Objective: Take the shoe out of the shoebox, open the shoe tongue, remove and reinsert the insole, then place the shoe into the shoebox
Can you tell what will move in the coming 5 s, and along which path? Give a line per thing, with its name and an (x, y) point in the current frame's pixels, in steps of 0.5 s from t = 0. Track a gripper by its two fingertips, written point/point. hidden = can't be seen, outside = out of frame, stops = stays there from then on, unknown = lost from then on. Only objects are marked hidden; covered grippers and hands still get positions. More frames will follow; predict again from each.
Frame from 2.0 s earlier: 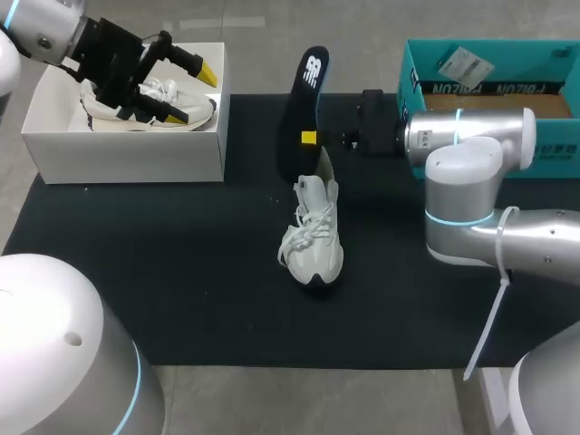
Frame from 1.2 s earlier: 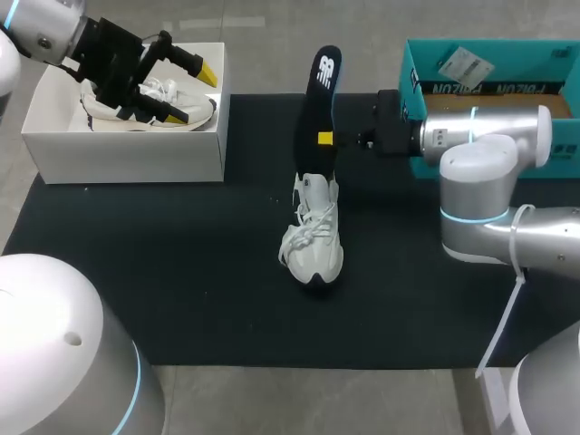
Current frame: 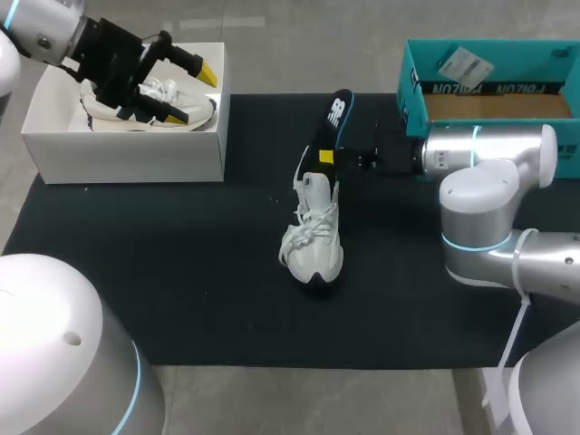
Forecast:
black insole: (322, 156) (319, 163) (317, 172) (316, 176) (315, 189) (314, 202) (313, 209) (312, 215) stops
right gripper: (320, 156)/(320, 160) (323, 159)/(323, 163) (321, 156)/(322, 161) (321, 144)/(322, 150) (319, 155)/(320, 158) (315, 161)/(316, 165) (315, 164)/(316, 167) (315, 167)/(315, 170) (313, 164)/(315, 170) (314, 153)/(316, 159) (317, 148)/(319, 152)

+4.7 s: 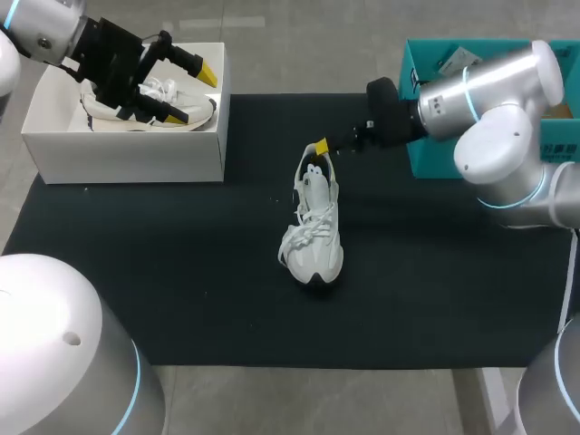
right gripper: (316, 149)/(317, 152) (318, 148)/(320, 151) (318, 147)/(321, 150) (317, 153)/(321, 154) (315, 150)/(319, 150) (314, 165)/(317, 165) (314, 180)/(317, 180) (313, 184)/(316, 184) stops

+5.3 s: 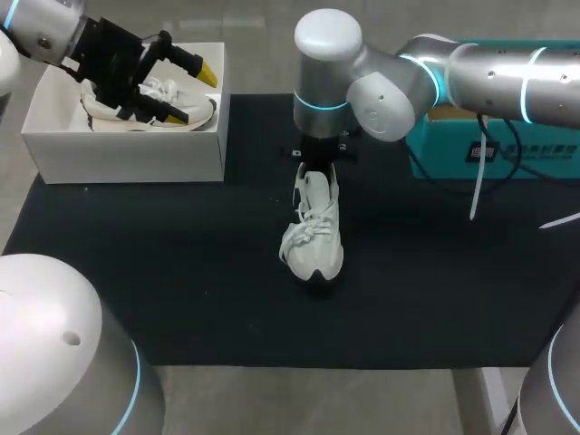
right gripper: (315, 185)/(319, 185) (317, 187)/(320, 187) (318, 188)/(322, 188) (318, 182)/(327, 182) (315, 181)/(328, 181) (304, 183)/(333, 184) (293, 185)/(343, 185) (292, 188)/(343, 187) (291, 190)/(343, 189) (287, 201)/(339, 200) (290, 202)/(329, 200)

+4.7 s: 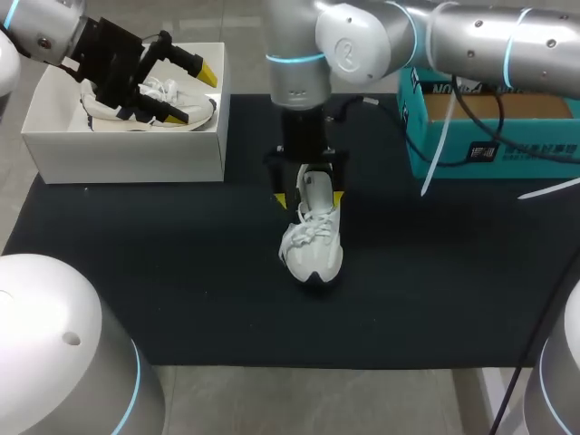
right gripper: (285, 208)/(336, 206) (294, 198)/(324, 196) (315, 198)/(320, 198) (315, 191)/(319, 191) (314, 185)/(318, 185) (322, 192)/(326, 192) (319, 176)/(322, 176) (318, 167)/(322, 164) (318, 161)/(323, 156) (319, 156)/(324, 147) (318, 162)/(321, 146)

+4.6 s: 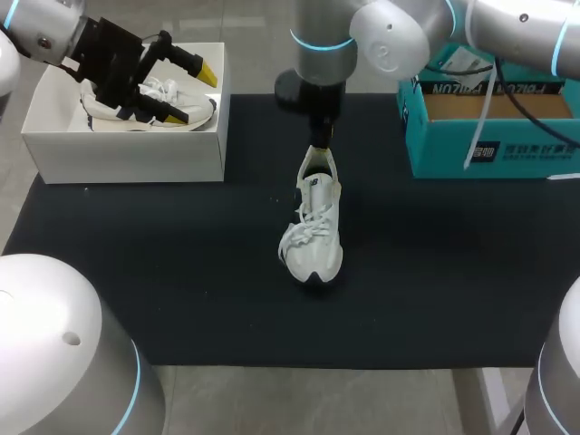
white sneaker: (314, 219) (314, 219) (314, 219) (314, 219) (313, 197) (311, 175) (310, 139) (312, 93) (315, 78) (348, 74) (408, 73)
right gripper: (319, 155)/(324, 146) (317, 164)/(320, 146) (319, 167)/(322, 152) (319, 169)/(321, 164) (319, 146)/(321, 142) (320, 124)/(322, 119) (323, 87)/(324, 82) (329, 35)/(330, 30) (333, 14)/(335, 10) (362, 10)/(364, 6) (415, 9)/(417, 5)

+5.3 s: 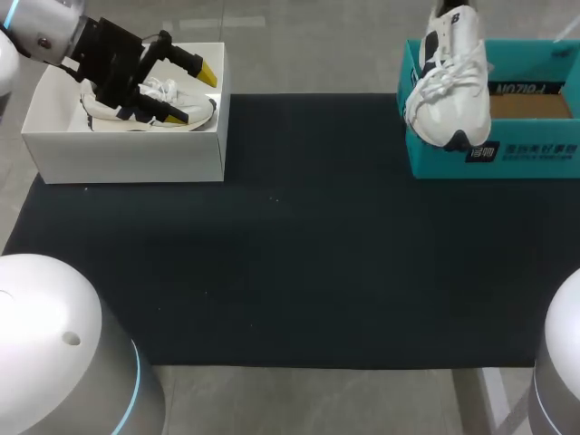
white sneaker: (451, 77) (450, 77) (510, 70) (566, 77) (578, 78) (576, 75) (560, 59) (542, 44) (536, 43) (528, 47) (525, 49)
right gripper: (454, 13)/(456, 8) (454, 13)/(456, 8) (503, 8)/(505, 4) (551, 16)/(553, 12) outside outside outside outside outside outside (576, 33)/(578, 32)

